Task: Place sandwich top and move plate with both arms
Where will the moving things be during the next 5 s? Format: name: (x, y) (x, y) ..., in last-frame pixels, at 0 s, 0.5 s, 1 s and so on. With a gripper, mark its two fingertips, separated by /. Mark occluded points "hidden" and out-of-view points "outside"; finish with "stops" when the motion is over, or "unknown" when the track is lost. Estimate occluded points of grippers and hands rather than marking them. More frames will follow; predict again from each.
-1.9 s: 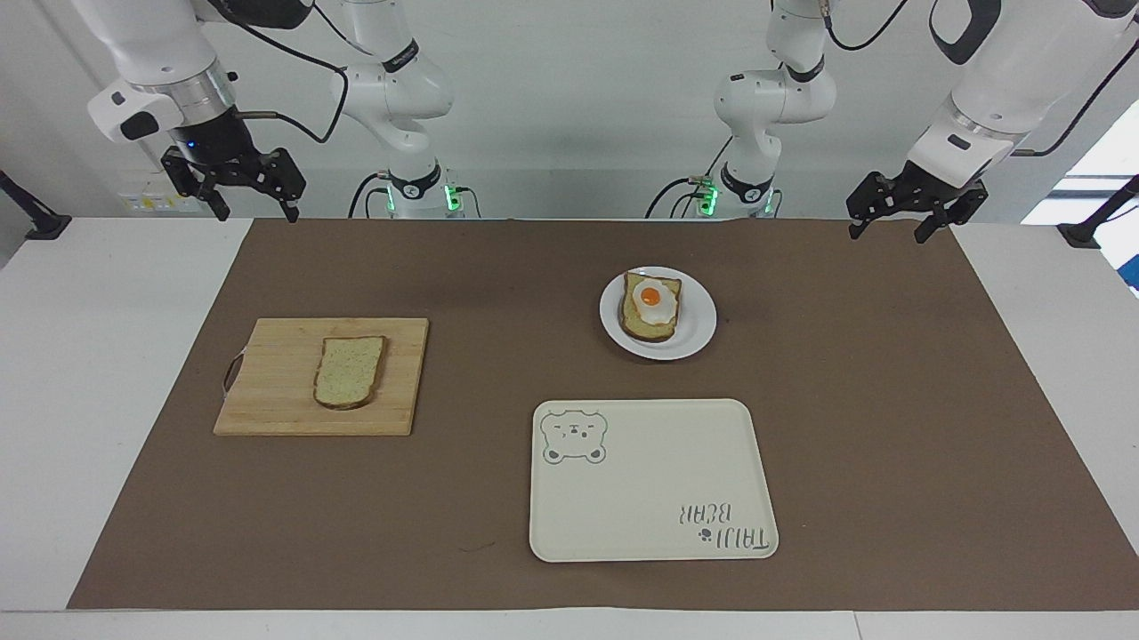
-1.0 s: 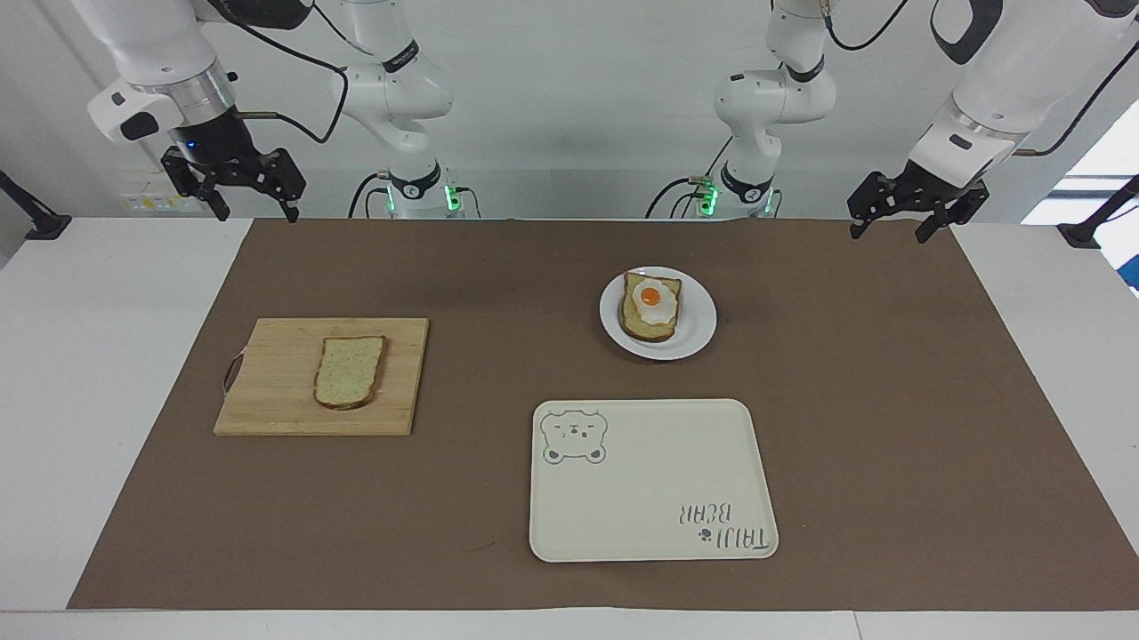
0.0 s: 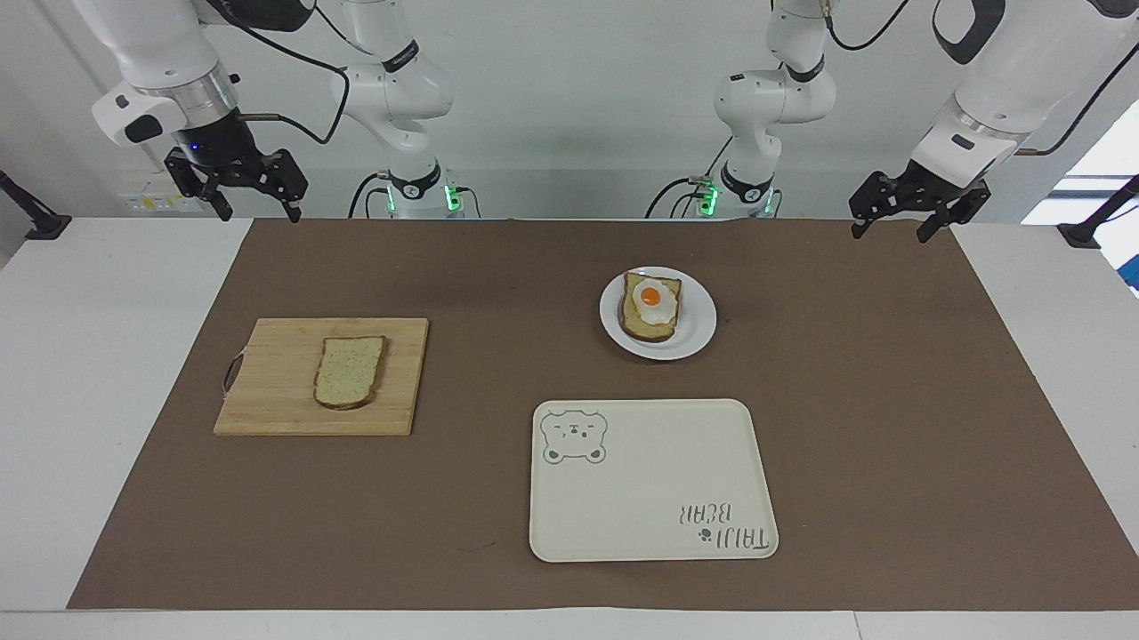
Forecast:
robot's left gripper: (861, 232)/(921, 235) (858, 230)/(918, 234) (852, 224)/(912, 227) (828, 222)/(883, 232) (792, 235)/(840, 251) (771, 243)/(813, 266) (759, 260)/(797, 287) (754, 269)/(788, 298) (753, 269)/(782, 299) (735, 280)/(759, 308) (721, 283)/(742, 312)
robot's right gripper: (229, 215)/(293, 217) (230, 215)/(293, 217) (231, 217)/(294, 219) (251, 267)/(310, 268) (265, 335)/(319, 331) (284, 363)/(335, 358) (294, 368)/(342, 362) (306, 370)/(344, 365) (320, 372)/(337, 369) (325, 371)/(331, 371) (322, 374)/(325, 374)

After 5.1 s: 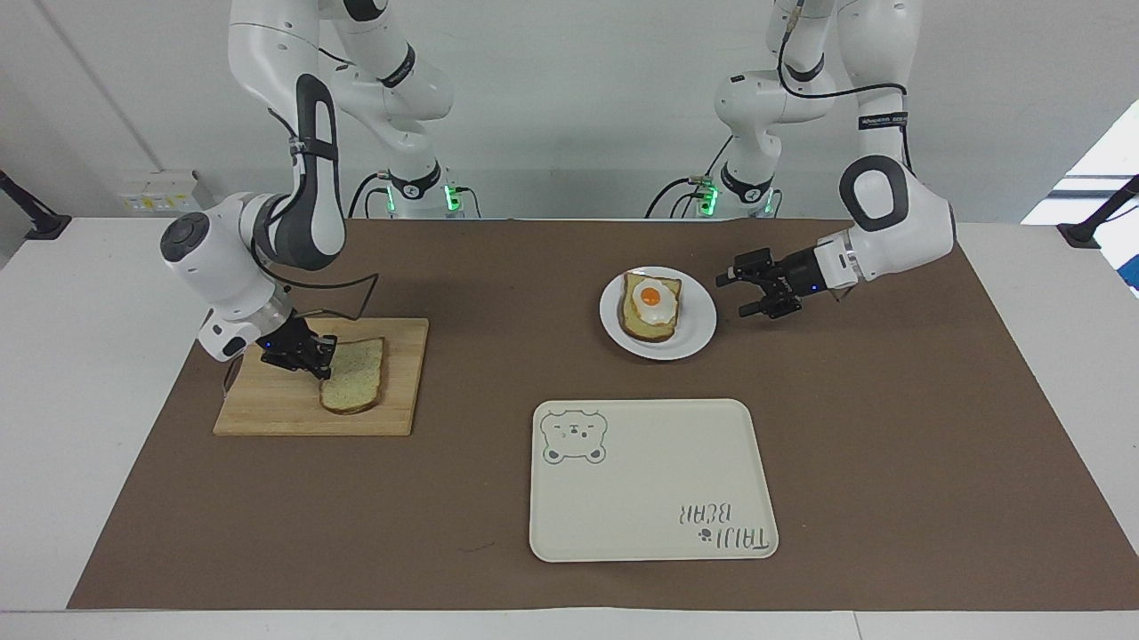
plain bread slice: (354, 375) (354, 375) (360, 347) (380, 340) (487, 319) (562, 301) (606, 289) (621, 284) (656, 278) (662, 294) (662, 299)
robot's left gripper: (720, 284)/(741, 312) (715, 286)/(735, 312) (707, 287)/(726, 312) (700, 288)/(719, 312) (693, 293)/(708, 313) (695, 303)/(696, 306) stops
robot's right gripper: (322, 375)/(325, 374) (316, 359)/(319, 358) (327, 336)/(329, 335) (385, 329)/(388, 328) (455, 314)/(457, 313) (537, 294)/(539, 293) (587, 280)/(589, 279) (617, 273)/(619, 273) (629, 270)/(632, 269) (635, 288)/(638, 288) (623, 301)/(639, 296)

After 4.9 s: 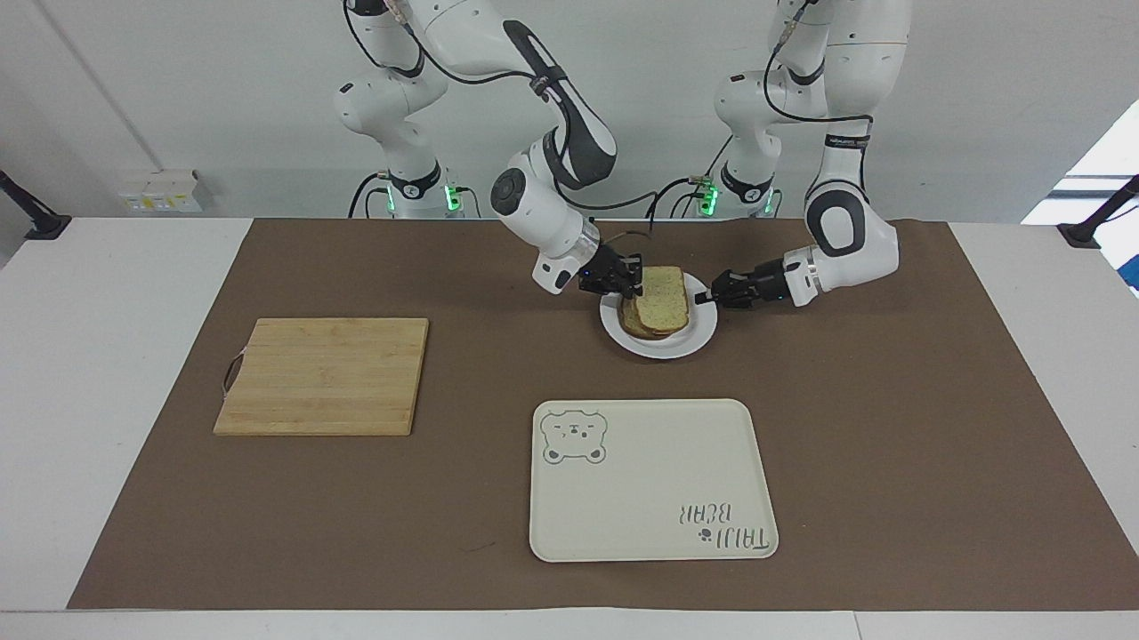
plain bread slice: (662, 299) (661, 299) (663, 299) (671, 299) (681, 300) (693, 315) (697, 338) (682, 391) (671, 418) (665, 432) (658, 441)
round white plate: (658, 313) (660, 313) (662, 314) (669, 315) (679, 316) (691, 331) (695, 354) (680, 408) (670, 434) (665, 446) (658, 454)
bread slice with egg topping: (650, 306) (651, 306) (653, 306) (660, 307) (670, 307) (681, 322) (686, 345) (671, 398) (661, 424) (656, 437) (651, 445)
robot's left gripper: (696, 302)/(697, 303) (696, 302)/(697, 303) (698, 301)/(699, 302) (707, 303)/(707, 303) (722, 299)/(723, 300) (743, 320)/(743, 321) (745, 355)/(746, 356) (731, 397)/(731, 397) (718, 422)/(718, 422) (715, 429)/(715, 430) (707, 435)/(708, 435)
robot's right gripper: (631, 295)/(637, 293) (596, 321)/(634, 309) (523, 352)/(569, 340) (432, 351)/(482, 341) (386, 323)/(440, 315) (361, 262)/(417, 261) (279, 250)/(331, 258) (275, 235)/(333, 243) (250, 194)/(313, 202) stops

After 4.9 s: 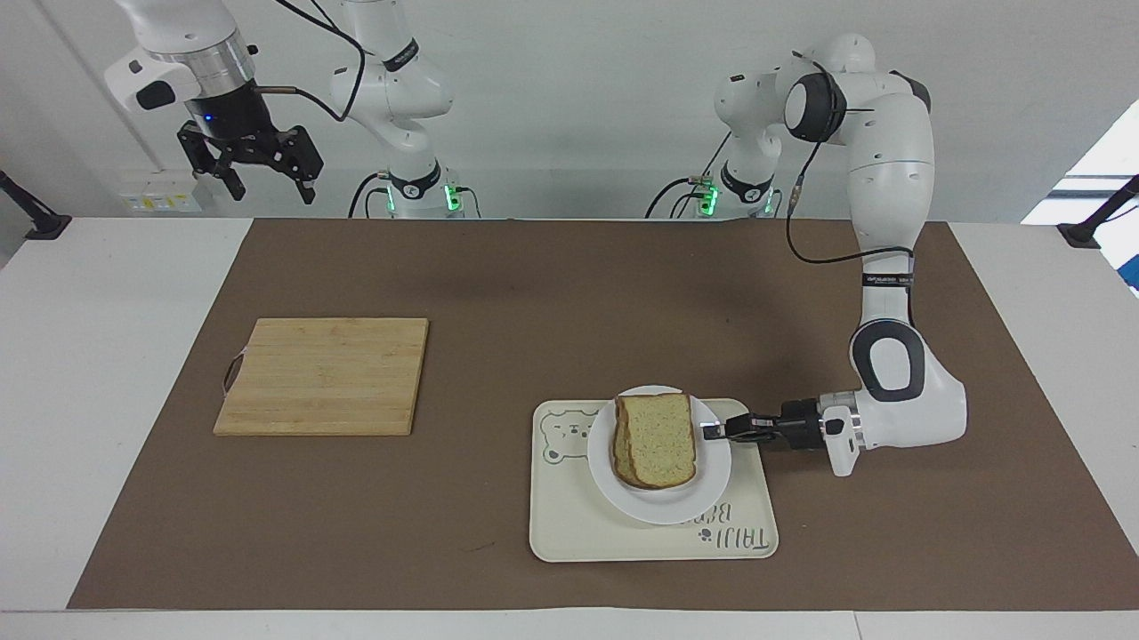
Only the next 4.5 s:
robot's left gripper: (708, 434)/(709, 435) (701, 440)/(704, 442) (716, 433)/(730, 448) (750, 417)/(778, 430) (803, 392)/(850, 399) (834, 347)/(888, 348) (846, 290)/(902, 291) (860, 235)/(920, 236) (863, 228)/(924, 227) (860, 224)/(920, 223)

